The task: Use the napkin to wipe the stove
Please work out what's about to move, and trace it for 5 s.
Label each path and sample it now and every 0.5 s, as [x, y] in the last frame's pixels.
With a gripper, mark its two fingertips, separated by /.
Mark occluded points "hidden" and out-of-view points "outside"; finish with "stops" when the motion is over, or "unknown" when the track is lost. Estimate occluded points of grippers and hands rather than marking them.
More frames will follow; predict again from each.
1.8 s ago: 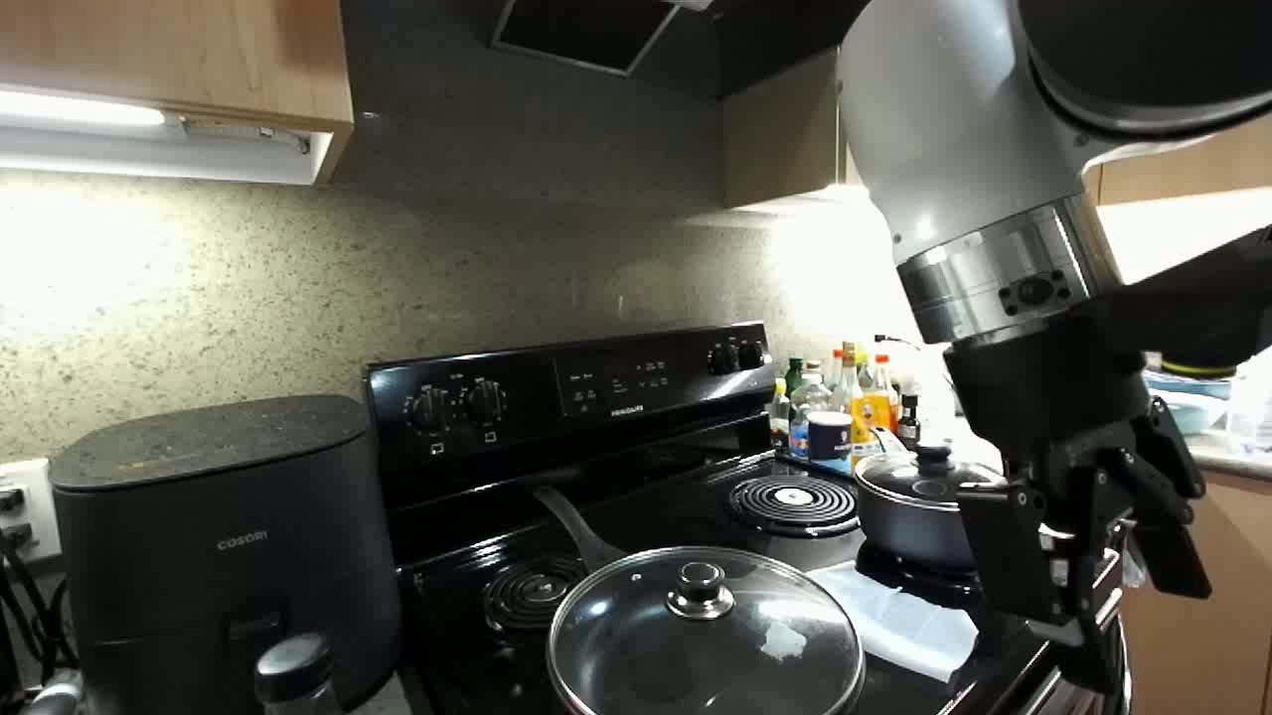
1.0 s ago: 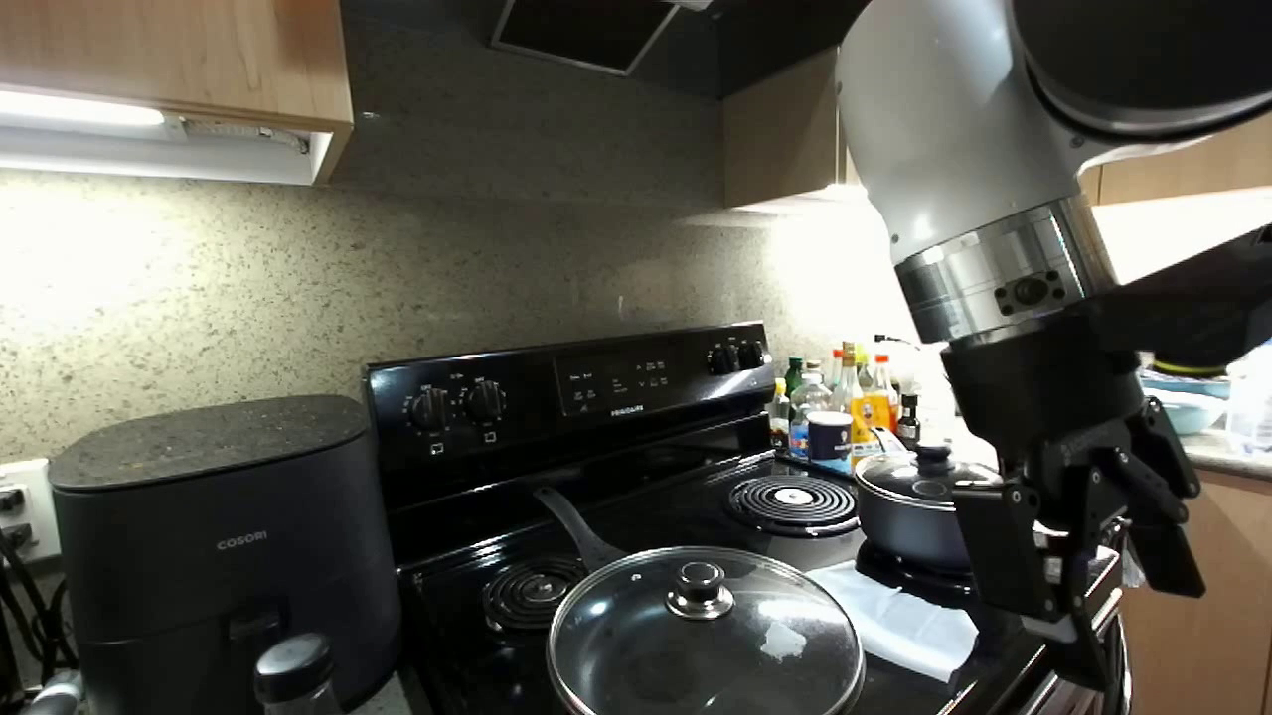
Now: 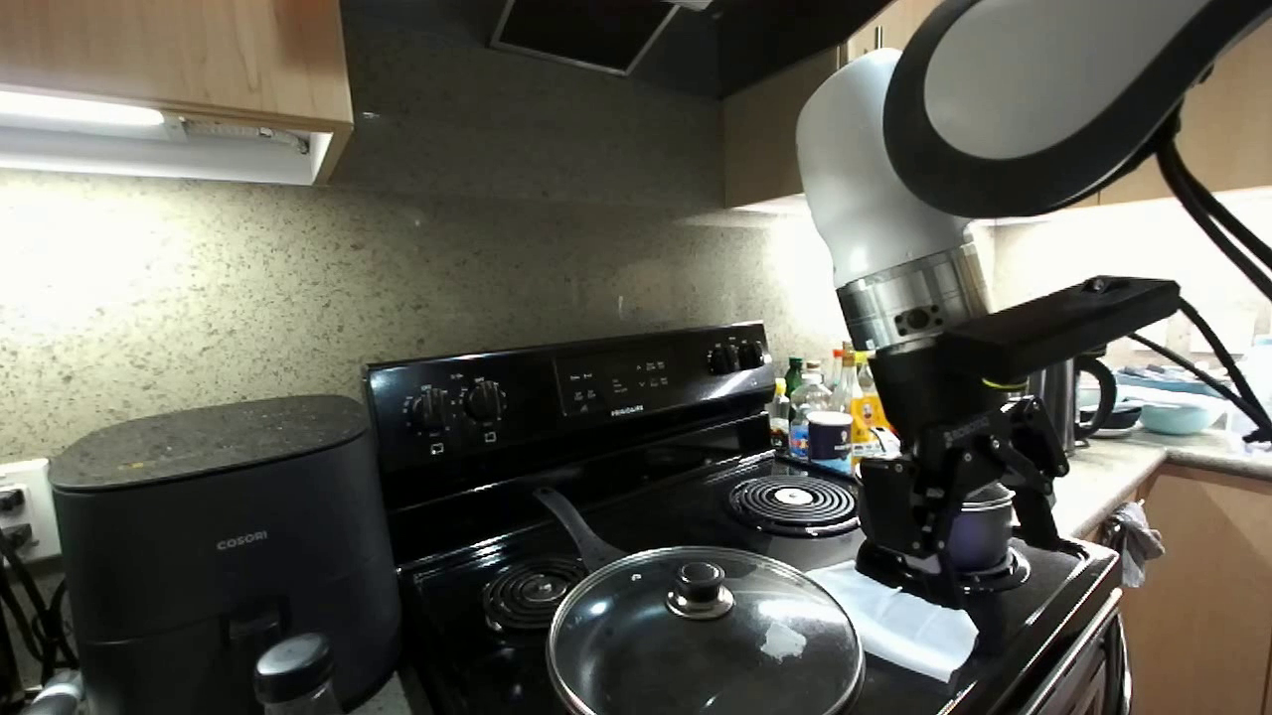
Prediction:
gripper: [1041, 548]/[951, 599] [1002, 570]/[919, 611] [994, 580]/[912, 616] [959, 567]/[881, 597] [933, 558]/[859, 582] [927, 558]/[853, 583] [895, 558]/[825, 580] [896, 569]/[827, 592] [903, 586]/[835, 609] [883, 604]/[847, 617] [874, 608]/[849, 616]

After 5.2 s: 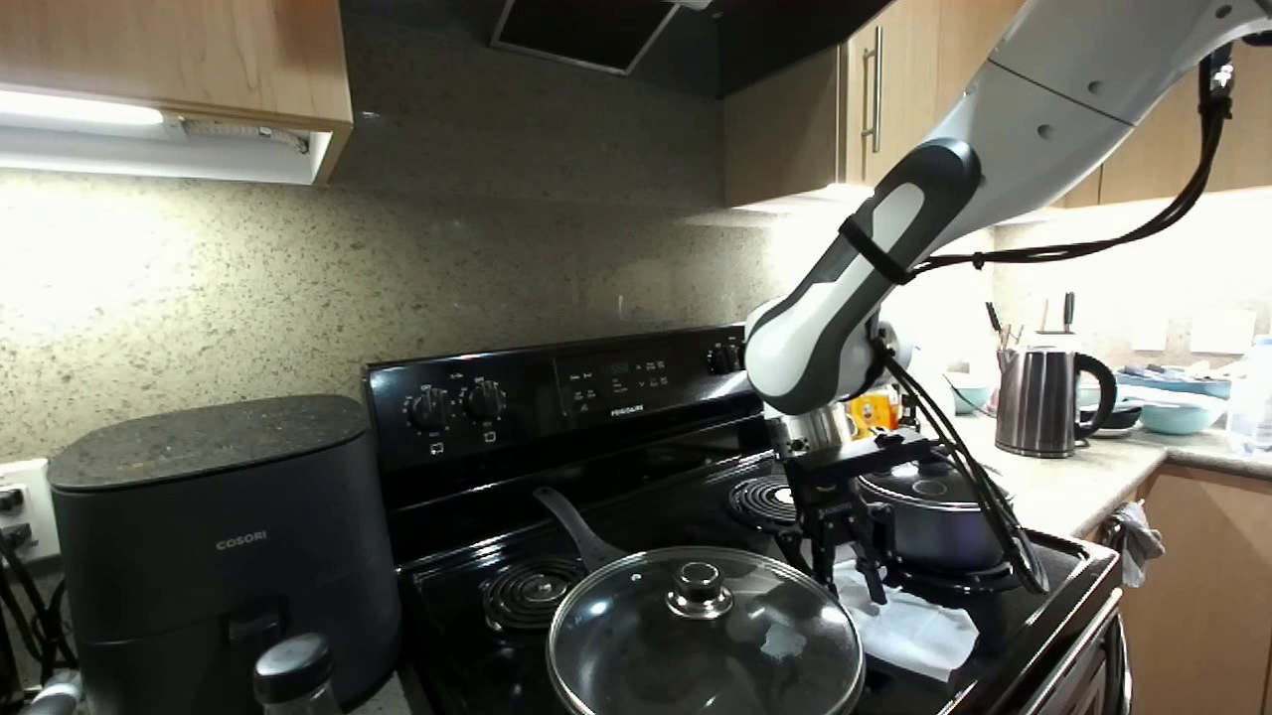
white napkin: [890, 618] [890, 618] [886, 616] [880, 612] [859, 605] [833, 598] [842, 601] [839, 596] [836, 592] stops
gripper: [878, 602]/[840, 615] [891, 599]/[830, 620] [880, 605]/[829, 622] [864, 611]/[846, 616] [844, 609]/[844, 609] [807, 600]/[807, 600] [853, 619]/[853, 619] [923, 654]/[923, 654] [855, 609]/[855, 609] [769, 574]/[769, 574] [806, 614]/[806, 614]

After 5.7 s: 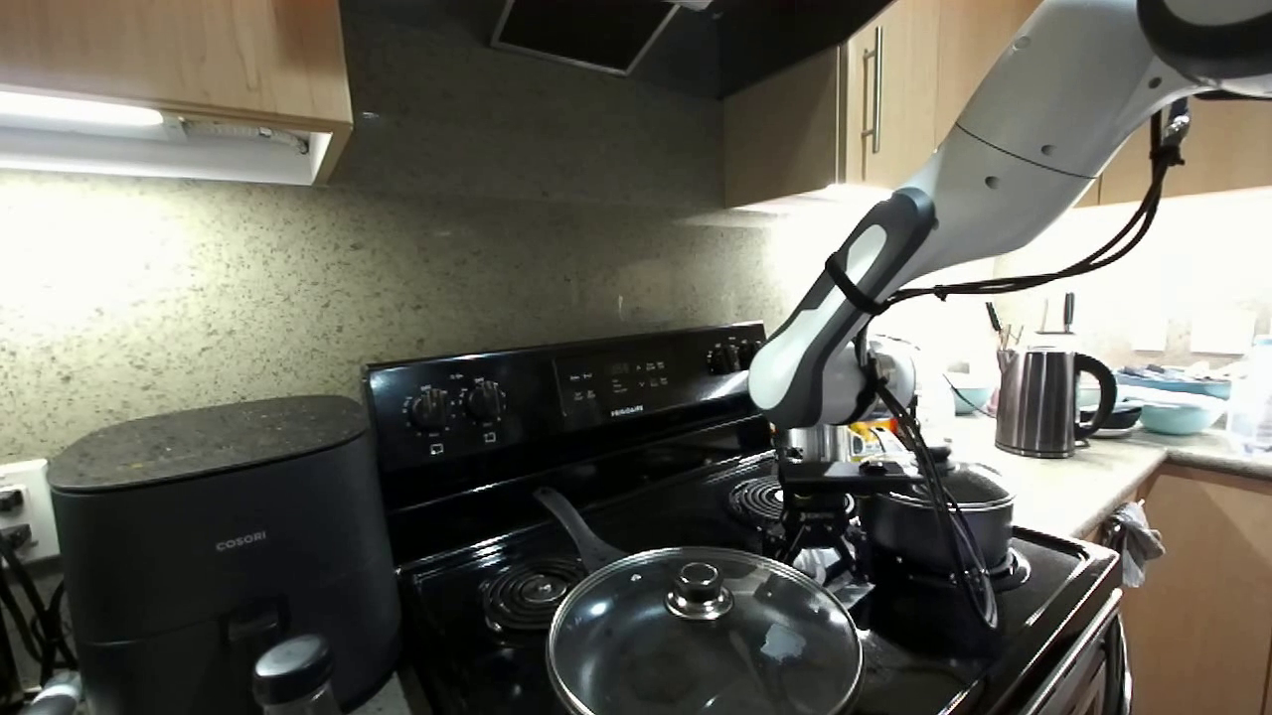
white napkin: [823, 584] [736, 556] [684, 560] [723, 563] [757, 563] [788, 562] [814, 582] [835, 612] [860, 629] [886, 640] [894, 647]
gripper: [819, 608]/[819, 608] [721, 569]/[721, 569] [675, 587]/[675, 587] [729, 597]/[729, 597] [783, 567]/[783, 567] [819, 566]/[819, 566] [757, 604]/[757, 604] [808, 637]/[808, 637] [870, 642]/[870, 642] [899, 656]/[899, 656] [888, 648]/[888, 648]

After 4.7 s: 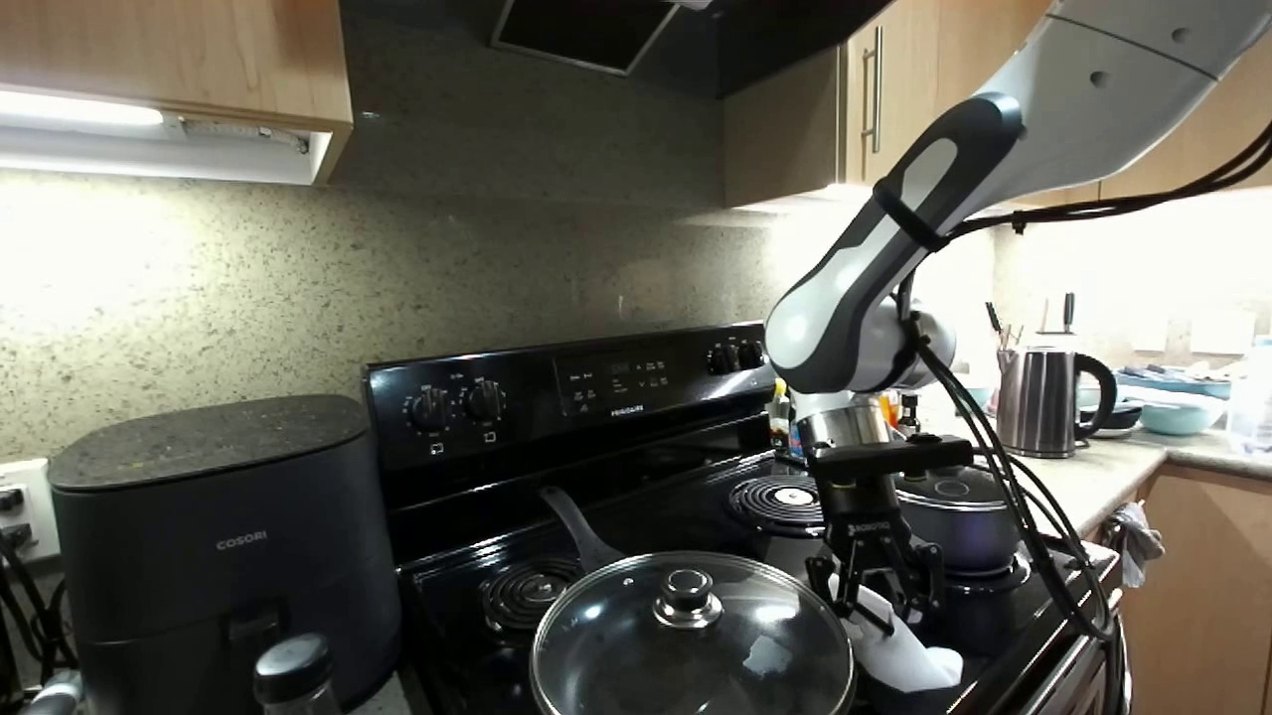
white napkin: [894, 643] [894, 648] [878, 635] [838, 593] [823, 562] [838, 571] [865, 598] [899, 632] [896, 659] [922, 672] [929, 679]
frying pan with glass lid: [690, 643] [682, 645] [678, 646] [678, 646] [678, 646] [678, 646] [678, 646] [678, 646] [666, 648] [661, 651] [656, 651]
gripper: [897, 655]/[897, 655] [889, 648]/[889, 648] [889, 664]/[889, 664] [833, 611]/[833, 611] [813, 564]/[813, 564] [835, 560]/[835, 560] [876, 605]/[876, 605] [919, 642]/[919, 642] [870, 648]/[870, 648] [904, 664]/[904, 664] [928, 678]/[928, 678]

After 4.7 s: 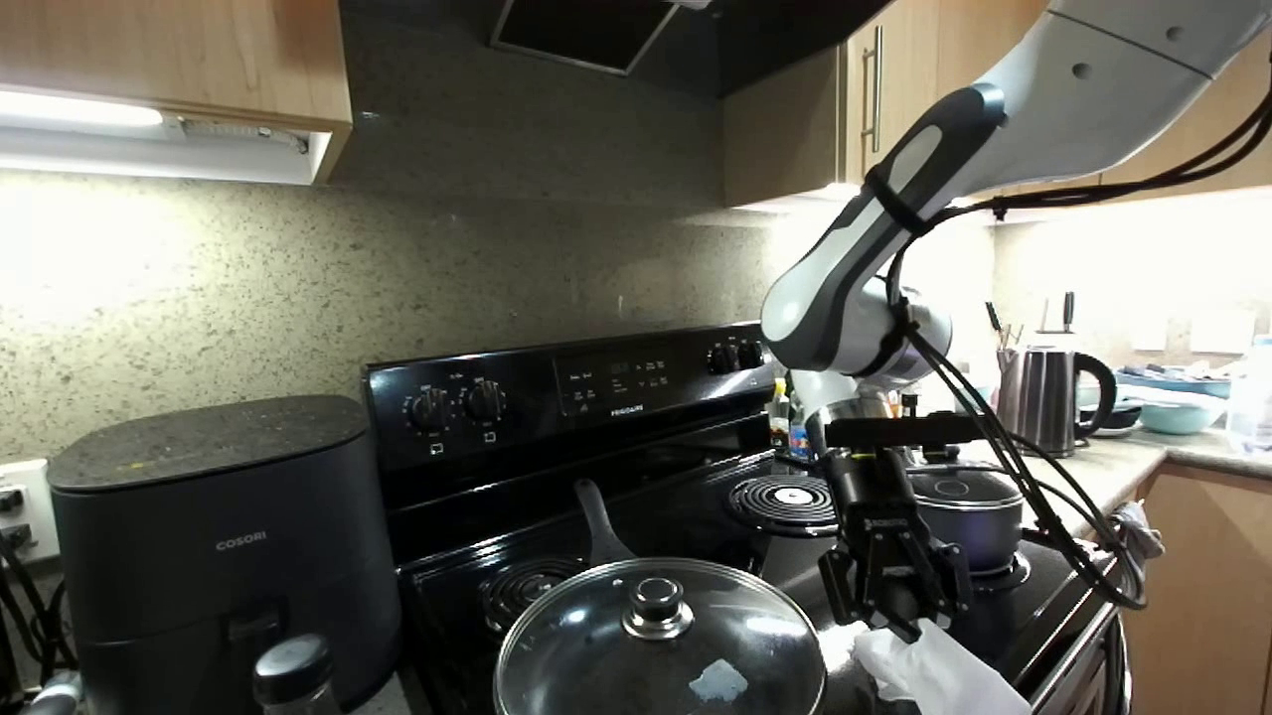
white napkin: [936, 675] [926, 681] [902, 687] [878, 685] [859, 679] [861, 649] [920, 661] [949, 644] [970, 636] [925, 660] [876, 678]
frying pan with glass lid: [660, 651] [654, 651] [634, 655] [624, 657] stops
gripper: [926, 668]/[926, 668] [915, 681]/[915, 681] [861, 691]/[861, 691] outside [840, 697]/[840, 697] [843, 656]/[843, 656] [933, 679]/[933, 679] [972, 651]/[972, 651] [1028, 636]/[1028, 636] [943, 668]/[943, 668] [879, 701]/[879, 701]

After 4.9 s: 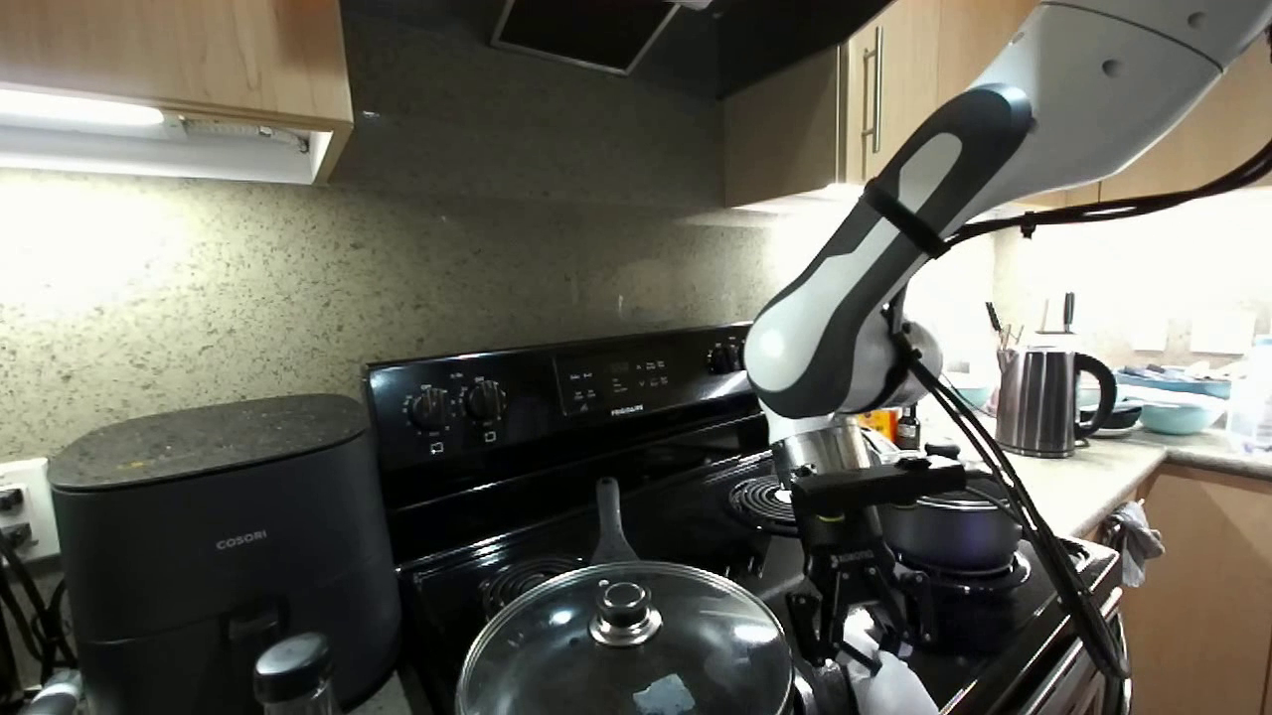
white napkin: [882, 675] [866, 685] [865, 689] [841, 681] [810, 647] [779, 614] [787, 592] [852, 615] [930, 638] [926, 621] [899, 603]
gripper: [887, 695]/[887, 695] outside outside [823, 708]/[823, 708] [783, 680]/[783, 680] [748, 625]/[748, 625] [781, 597]/[781, 597] [869, 625]/[869, 625] [957, 648]/[957, 648] [949, 612]/[949, 612] [880, 595]/[880, 595]

